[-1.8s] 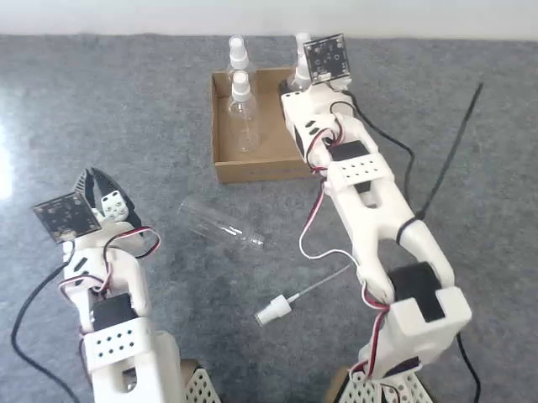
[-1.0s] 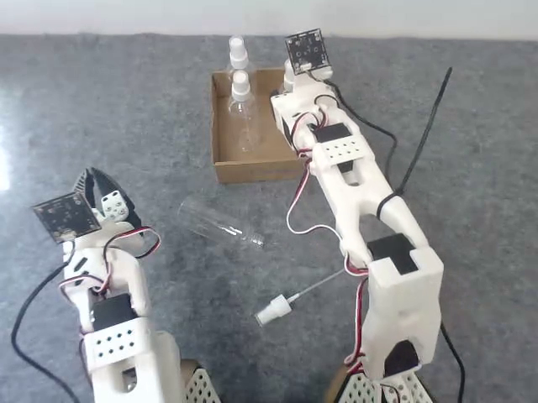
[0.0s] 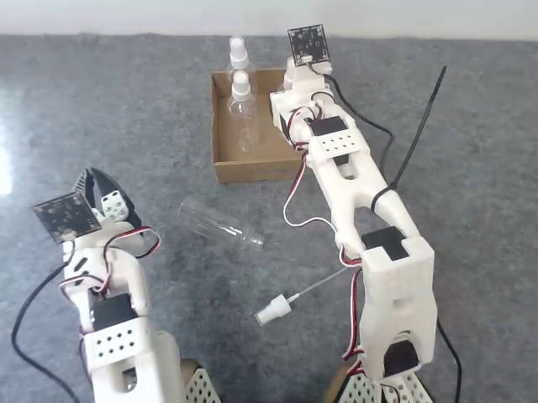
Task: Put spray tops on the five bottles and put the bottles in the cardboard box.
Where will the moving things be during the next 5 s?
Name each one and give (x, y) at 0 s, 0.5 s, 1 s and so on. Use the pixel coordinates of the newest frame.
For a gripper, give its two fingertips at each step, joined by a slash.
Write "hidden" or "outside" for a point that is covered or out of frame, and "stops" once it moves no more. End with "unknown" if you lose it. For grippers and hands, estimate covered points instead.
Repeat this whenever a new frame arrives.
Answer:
right gripper: (279, 94)/(308, 91) (279, 94)/(308, 91) (278, 95)/(309, 92) (277, 102)/(311, 97) (275, 109)/(313, 103) (274, 116)/(315, 110) (277, 119)/(318, 112) (280, 121)/(321, 114) (283, 123)/(324, 116) (266, 153)/(302, 141) (243, 191)/(275, 172)

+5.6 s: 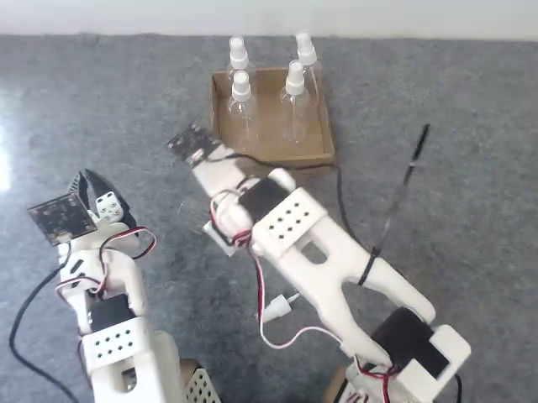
clear bottle without top: (220, 223) (220, 223) (220, 224) (223, 229) (232, 239) (251, 257) (262, 267) hidden hidden hidden hidden
right gripper: (215, 236)/(241, 209) (214, 238)/(238, 212) (214, 241)/(234, 215) (217, 244)/(234, 218) (224, 253)/(241, 228) (240, 268)/(258, 243) (240, 265)/(259, 242) (228, 250)/(246, 226) (234, 254)/(252, 229) (238, 263)/(259, 238) (241, 273)/(263, 249)

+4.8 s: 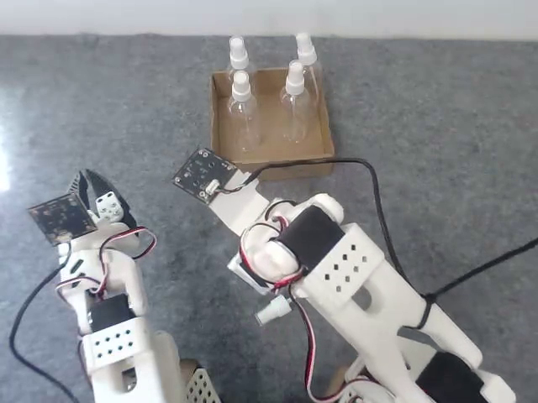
clear bottle without top: hidden hidden hidden hidden hidden hidden hidden (330, 204) (340, 193) (357, 176) (373, 167)
left gripper: (80, 171)/(86, 170) (80, 171)/(86, 170) (80, 171)/(86, 170) (80, 171)/(86, 170) (80, 171)/(86, 170) (83, 172)/(90, 169) (88, 172)/(97, 169) (94, 173)/(104, 169) (130, 186)/(146, 186) (187, 209)/(211, 216) (215, 229)/(248, 250)
right gripper: (241, 268)/(263, 243) (242, 276)/(264, 252) (247, 268)/(271, 239) (243, 265)/(266, 238) (241, 264)/(265, 238) (256, 254)/(281, 230) (280, 236)/(309, 218) (304, 218)/(337, 206) (324, 200)/(360, 193) (343, 182)/(379, 180) (358, 173)/(396, 174)

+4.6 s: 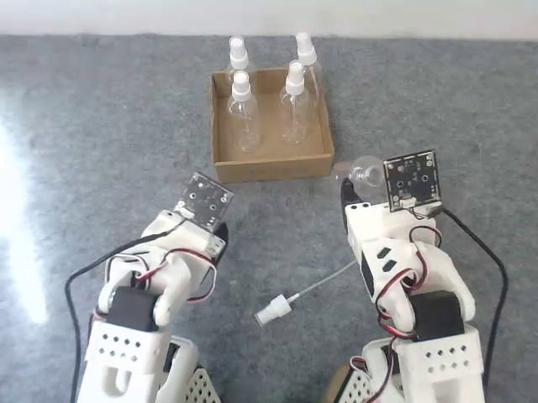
clear bottle without top: (361, 172) (377, 166) stops
white spray top with tube: (293, 299) (293, 299) (293, 298) (289, 290) (290, 289) (290, 289) (290, 289) (290, 289) (290, 289) (288, 295) (280, 326)
left gripper: (198, 213)/(224, 222) (219, 233)/(254, 257) (243, 278)/(280, 303) (240, 275)/(267, 300) (212, 265)/(240, 284) (199, 261)/(235, 267) (213, 267)/(251, 264) (227, 270)/(277, 264) (239, 272)/(304, 263) (248, 273)/(324, 263) (244, 276)/(313, 264)
right gripper: (346, 179)/(383, 177) (361, 171)/(399, 173) stops

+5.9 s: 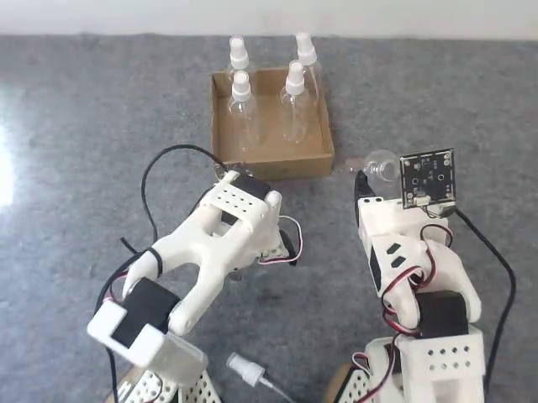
clear bottle without top: (377, 166) (377, 166) (377, 166) (389, 164) (426, 163) (449, 163) (456, 162) stops
left gripper: (237, 280)/(294, 265) (234, 273)/(263, 273) (224, 266)/(243, 273) (215, 263)/(228, 277) (212, 268)/(218, 289) (224, 293)/(224, 317) (242, 328)/(237, 350) (249, 353)/(238, 374) (247, 358)/(234, 377) (251, 364)/(238, 383) (257, 375)/(242, 392)
right gripper: (361, 171)/(399, 173) (361, 171)/(399, 173) (361, 171)/(399, 173) (372, 167)/(411, 171) (407, 161)/(445, 169) (430, 158)/(467, 169) (436, 156)/(474, 169) stops

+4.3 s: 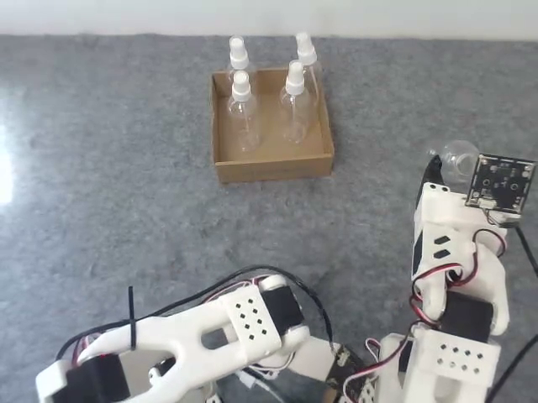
white spray top with tube: (261, 384) (264, 387) hidden hidden hidden (270, 332) (260, 320) (253, 309) (253, 309) (255, 300) (258, 287)
left gripper: (247, 359)/(235, 378) (256, 372)/(243, 390) (257, 380)/(241, 396) (252, 364)/(235, 382) (244, 341)/(231, 362) (237, 318)/(228, 341) (217, 290)/(211, 316) (196, 262)/(194, 290) (216, 280)/(215, 321) (227, 288)/(225, 314) (226, 288)/(225, 304)

